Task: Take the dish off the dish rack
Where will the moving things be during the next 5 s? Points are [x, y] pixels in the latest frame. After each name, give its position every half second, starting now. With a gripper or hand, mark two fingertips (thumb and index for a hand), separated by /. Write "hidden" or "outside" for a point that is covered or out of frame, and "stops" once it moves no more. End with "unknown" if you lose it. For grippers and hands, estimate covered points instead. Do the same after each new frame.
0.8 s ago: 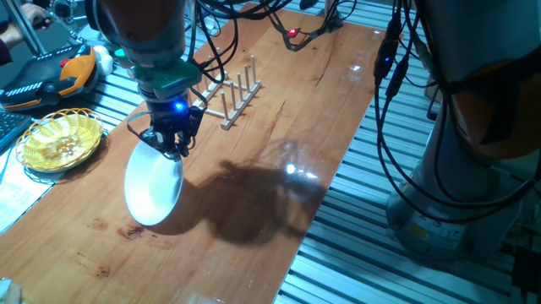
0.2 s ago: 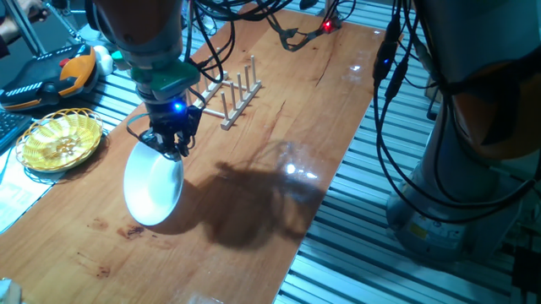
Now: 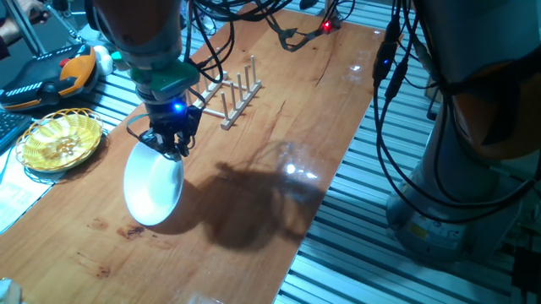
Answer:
white dish: [154, 180] [148, 188] [145, 191] [145, 191] [145, 191] [145, 191] [146, 192] [147, 193] [148, 193] [150, 193] [152, 193]
human hand: [41, 12]/[43, 19] [46, 19]/[47, 27] [48, 22]/[48, 30] stops
gripper: [177, 156]/[181, 154] [177, 165]/[181, 162] [177, 170]/[182, 168] [177, 172]/[183, 169] [177, 174]/[184, 170] [177, 175]/[186, 171] [177, 177]/[188, 172] [176, 178]/[189, 173] [177, 178]/[191, 172] stops

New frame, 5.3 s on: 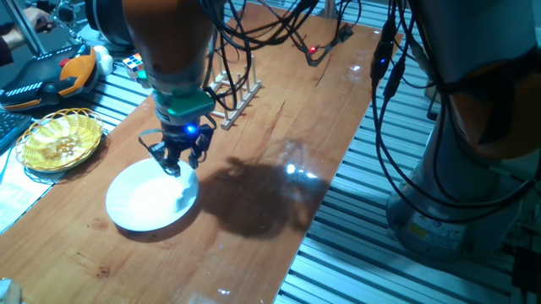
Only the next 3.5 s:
human hand: [50, 22]/[51, 30] [43, 12]/[44, 19] [39, 6]/[41, 13] outside outside outside outside outside
gripper: [177, 172]/[191, 166] [171, 154]/[184, 147] [176, 128]/[185, 123] [188, 111]/[188, 111] [192, 105]/[192, 105] [194, 100]/[195, 100] stops

